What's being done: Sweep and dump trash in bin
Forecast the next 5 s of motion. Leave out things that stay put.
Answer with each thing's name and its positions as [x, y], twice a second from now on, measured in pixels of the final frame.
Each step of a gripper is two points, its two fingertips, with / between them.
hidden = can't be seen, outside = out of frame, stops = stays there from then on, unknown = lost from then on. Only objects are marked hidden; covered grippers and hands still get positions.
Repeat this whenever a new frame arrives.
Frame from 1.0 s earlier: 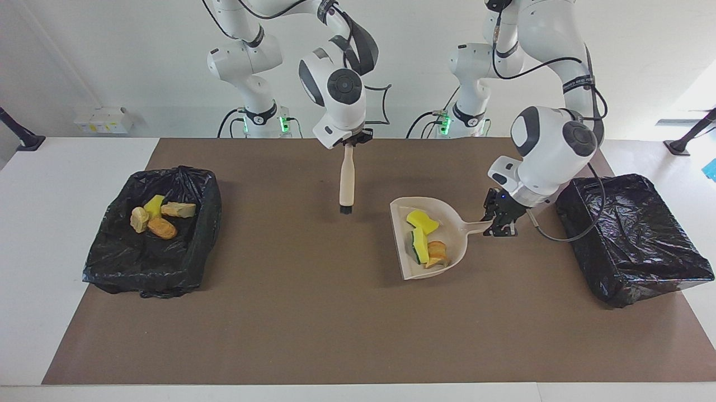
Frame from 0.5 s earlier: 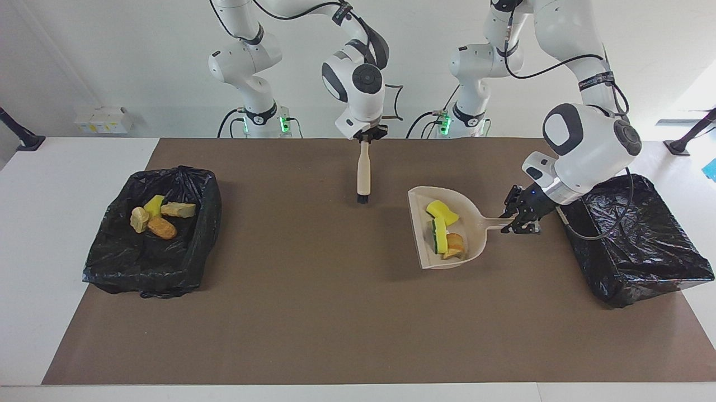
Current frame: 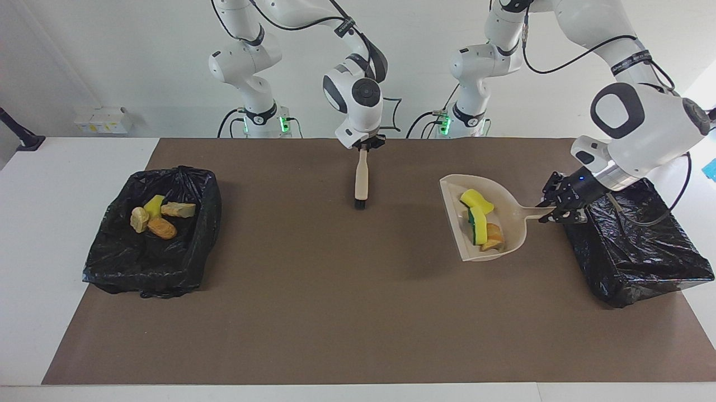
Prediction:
beige dustpan: [486, 217] [551, 202] [613, 191] [649, 205] [673, 213] [695, 201] [679, 200] [595, 224] [534, 245] [484, 262] [423, 269]
yellow sponge: [477, 201] [541, 186] [602, 176] [634, 190] [647, 204] [652, 205] [647, 209] hidden [647, 209] stops
yellow and green sponge: [477, 224] [544, 209] [606, 196] [629, 211] [626, 224] [626, 223] [626, 223] hidden [626, 223] stops
brown croissant piece: [491, 236] [558, 220] [623, 207] [647, 222] [642, 240] stops
robot's left gripper: [537, 211]/[542, 221] [610, 191]/[616, 200] [673, 175]/[680, 183] outside outside outside outside [652, 181]/[662, 190] [571, 196]/[582, 203] [484, 209]/[495, 212] [414, 219]/[425, 221]
robot's right gripper: [360, 149]/[367, 150] [360, 147]/[367, 147] [354, 145]/[371, 146] [324, 152]/[355, 153] [258, 175]/[293, 177] [190, 162]/[229, 164] [183, 162]/[222, 164] stops

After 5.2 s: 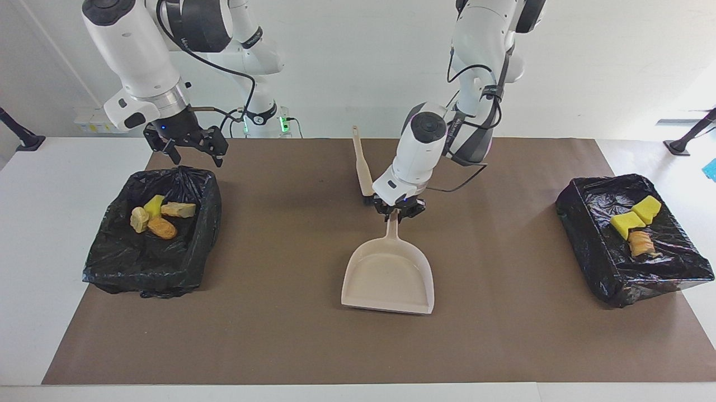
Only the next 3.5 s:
beige dustpan: [388, 271] [380, 271] [373, 270] stops
robot's left gripper: [387, 221]/[397, 222] [367, 225]/[384, 225] [398, 231]/[431, 227] [466, 239]/[502, 238] [531, 199]/[570, 202] [545, 165]/[585, 170] [539, 158]/[577, 162] [537, 160]/[575, 163]

